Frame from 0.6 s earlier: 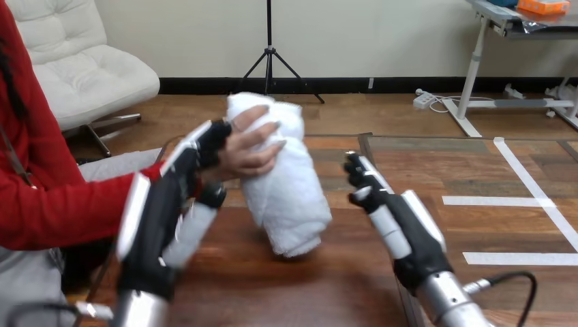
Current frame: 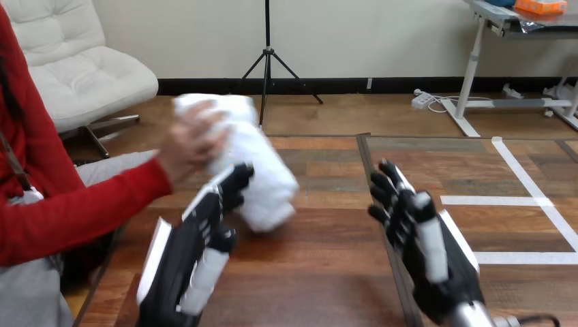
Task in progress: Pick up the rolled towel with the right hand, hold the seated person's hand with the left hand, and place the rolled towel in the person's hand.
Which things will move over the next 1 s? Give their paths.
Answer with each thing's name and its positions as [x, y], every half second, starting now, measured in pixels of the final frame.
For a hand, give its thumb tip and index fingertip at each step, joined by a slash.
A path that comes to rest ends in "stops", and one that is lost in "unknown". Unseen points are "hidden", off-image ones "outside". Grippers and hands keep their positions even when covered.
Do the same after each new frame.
rolled white towel: [238, 159] [191, 169] [182, 194]
left robot hand: [228, 234]/[247, 168] [219, 245]/[242, 189] [222, 249]/[238, 186]
right robot hand: [421, 198]/[382, 164] [433, 234]/[380, 196] [429, 258]/[366, 220]
person's hand: [183, 116]/[213, 103] [137, 127]/[163, 117] [134, 166]/[154, 162]

